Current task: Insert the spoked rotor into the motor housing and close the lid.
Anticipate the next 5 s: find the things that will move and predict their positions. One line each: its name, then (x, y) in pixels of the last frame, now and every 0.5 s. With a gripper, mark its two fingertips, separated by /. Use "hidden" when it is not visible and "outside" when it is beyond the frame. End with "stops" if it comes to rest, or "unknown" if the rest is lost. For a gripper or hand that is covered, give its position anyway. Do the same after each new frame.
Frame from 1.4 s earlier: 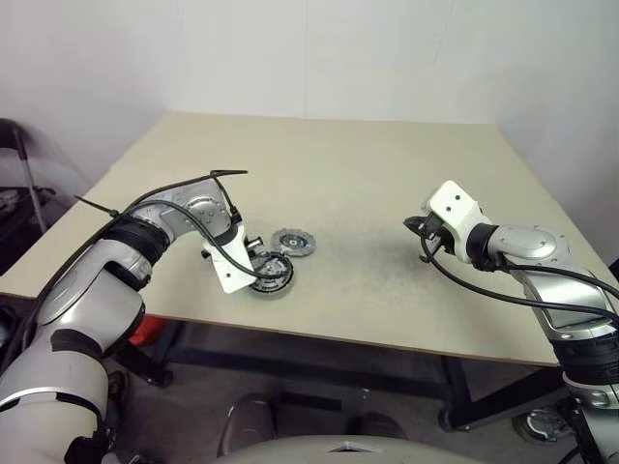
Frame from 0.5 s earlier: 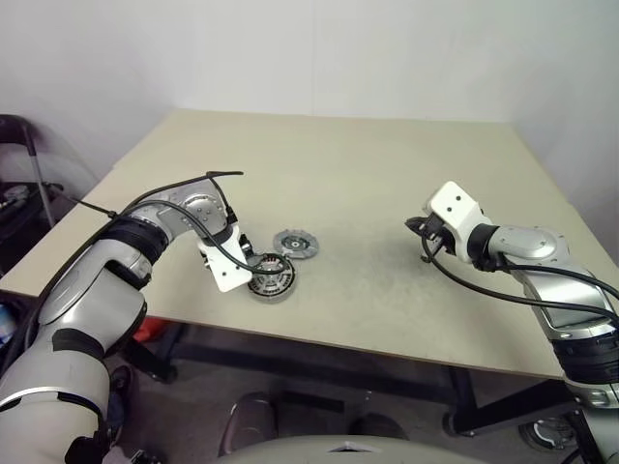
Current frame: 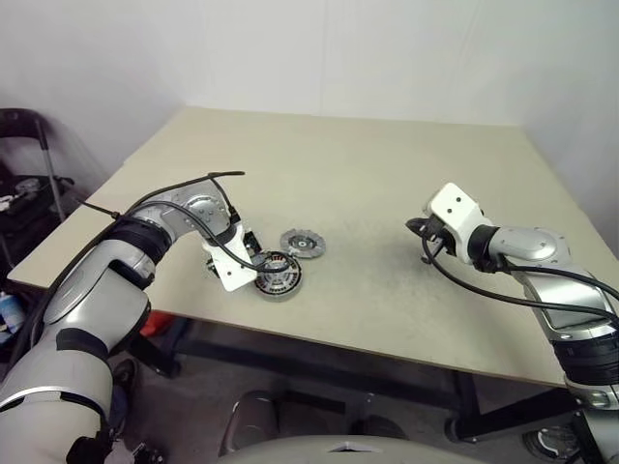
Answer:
round motor housing with spoked rotor: (277, 276) (275, 276) (274, 276) (273, 271) (282, 263) (314, 246) (349, 247) (361, 254) (361, 256) (355, 255) (344, 253)
grey round lid: (303, 244) (301, 244) (300, 244) (283, 236) (279, 229) (309, 215) (347, 217) (360, 221) (362, 221) (357, 220) (347, 218)
left gripper: (254, 272)/(264, 263) (253, 272)/(267, 261) (251, 273)/(271, 258) (252, 274)/(277, 253) (262, 269)/(289, 245) (295, 253)/(320, 228) (331, 254)/(352, 230) (341, 255)/(355, 237) (308, 237)/(314, 221) (323, 236)/(316, 218) (299, 234)/(284, 219)
right gripper: (405, 224)/(412, 221) (404, 225)/(411, 222) (403, 226)/(410, 222) (402, 227)/(409, 223) (402, 226)/(409, 223) (402, 232)/(409, 229) (411, 239)/(418, 235) (415, 241)/(422, 238) (405, 242)/(413, 239) (394, 250)/(397, 237) (375, 256)/(374, 235)

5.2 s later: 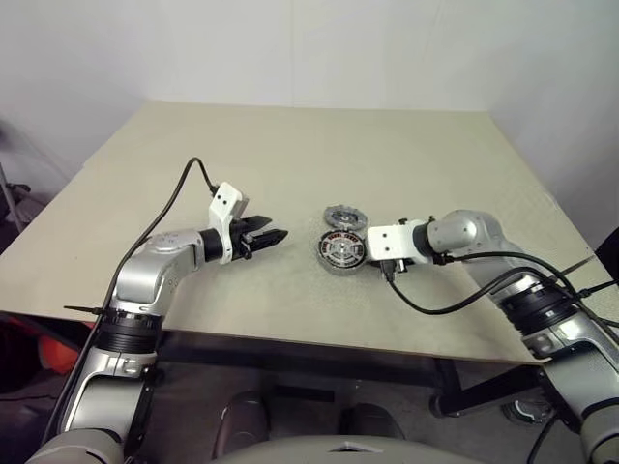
round motor housing with spoked rotor: (341, 252) (343, 247) (344, 242) (341, 237) (327, 234) (316, 241) stops
grey round lid: (345, 218) (358, 218) (371, 218) (374, 225) (367, 241) (361, 251) (360, 252) (360, 251) stops
left gripper: (288, 232)/(273, 219) (289, 233)/(272, 221) (289, 233)/(272, 223) (286, 233)/(268, 223) (273, 233)/(255, 223) (270, 233)/(251, 224) (269, 235)/(251, 225) (280, 233)/(263, 221) (288, 234)/(272, 220) (289, 238)/(275, 223) (290, 240)/(277, 225)
right gripper: (360, 263)/(358, 233) (355, 261)/(357, 229) (349, 260)/(356, 224) (339, 255)/(352, 220) (317, 247)/(337, 219) (304, 251)/(324, 224) (295, 251)/(313, 224) (332, 237)/(341, 232) (364, 254)/(371, 259) (357, 259)/(362, 264) (358, 244)/(362, 255)

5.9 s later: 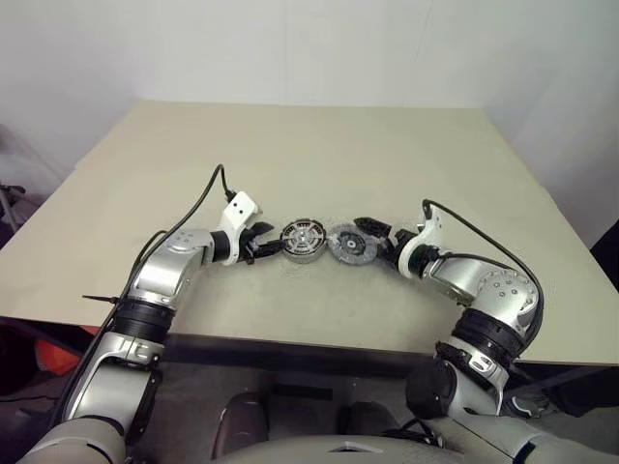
grey round lid: (352, 244) (347, 235) (344, 245) (347, 245) (349, 246) (354, 249) (359, 252) (361, 252) (361, 252) (362, 241) (334, 222)
left gripper: (287, 243)/(275, 226) (283, 238)/(269, 223) (266, 224)/(250, 211) (262, 221)/(245, 209) (259, 217)/(242, 206) (259, 215)/(242, 204) (262, 217)/(245, 206) (267, 221)/(252, 209) (265, 221)/(249, 210) stops
right gripper: (353, 220)/(361, 246) (334, 194)/(343, 224) (320, 200)/(333, 228) (311, 194)/(329, 219) (306, 189)/(325, 213) (318, 194)/(335, 218) (349, 219)/(360, 242) (365, 244)/(373, 263) (353, 248)/(363, 273) (349, 224)/(355, 250) (299, 180)/(315, 207)

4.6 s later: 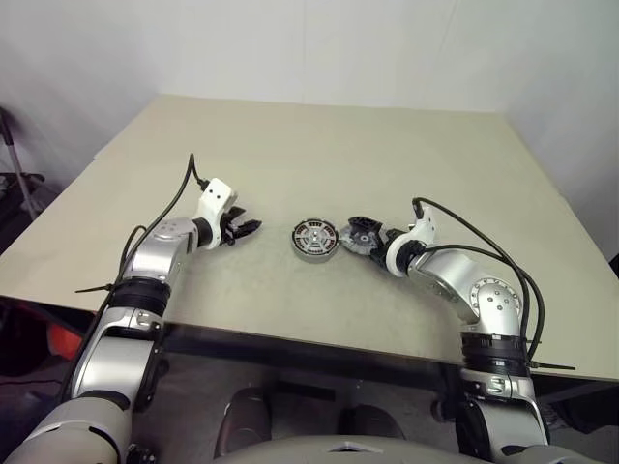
round motor housing with spoked rotor: (315, 240) (312, 240) (313, 240) (313, 241) (313, 241) (313, 241) (315, 247) (315, 256) (314, 260) (314, 263) (316, 269)
grey round lid: (362, 239) (330, 219) (330, 219) (330, 220) (330, 220) (331, 220) (325, 229) (317, 247) (316, 250) (315, 252) (316, 263)
left gripper: (262, 221)/(246, 210) (261, 220)/(245, 209) (272, 220)/(256, 207) (274, 218)/(259, 206) (274, 218)/(258, 206) stops
right gripper: (348, 220)/(354, 246) (291, 174)/(309, 201) (306, 197)/(334, 191) (305, 212)/(332, 196) (311, 216)/(335, 201) (318, 220)/(338, 206) (314, 231)/(334, 216) (307, 250)/(326, 231) (305, 254)/(324, 232) (303, 256)/(321, 234) (304, 268)/(320, 244)

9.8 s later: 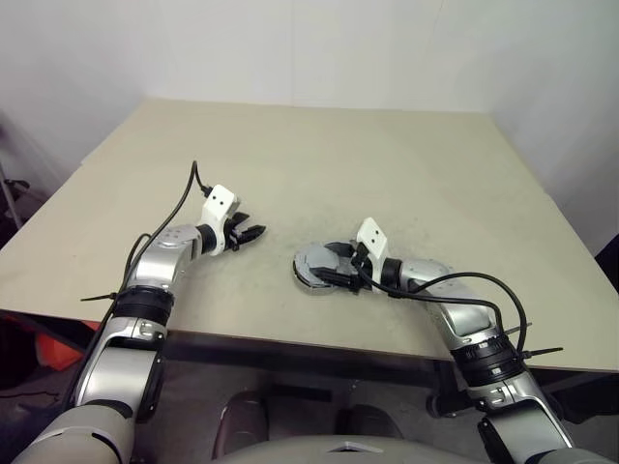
round motor housing with spoked rotor: (318, 271) (316, 272) (315, 279) (314, 279) (313, 280) (315, 280) (316, 281) (314, 281) (316, 282) (317, 279) (315, 285)
grey round lid: (319, 265) (317, 266) (316, 274) stops
left gripper: (266, 227)/(250, 216) (265, 227)/(249, 216) (264, 232)/(248, 219) (262, 235)/(246, 223) (261, 235)/(246, 223) (275, 236)/(259, 224) (290, 234)/(274, 223) (308, 237)/(293, 235) (300, 277)/(288, 274) (303, 276)/(290, 272) (301, 266)/(289, 262)
right gripper: (309, 269)/(324, 245) (308, 270)/(323, 246) (308, 278)/(320, 252) (307, 283)/(316, 254) (307, 285)/(315, 255) (308, 285)/(316, 256) (308, 286)/(316, 257) (307, 286)/(314, 257) (308, 287)/(315, 258) (312, 286)/(326, 251) (344, 247)/(367, 235)

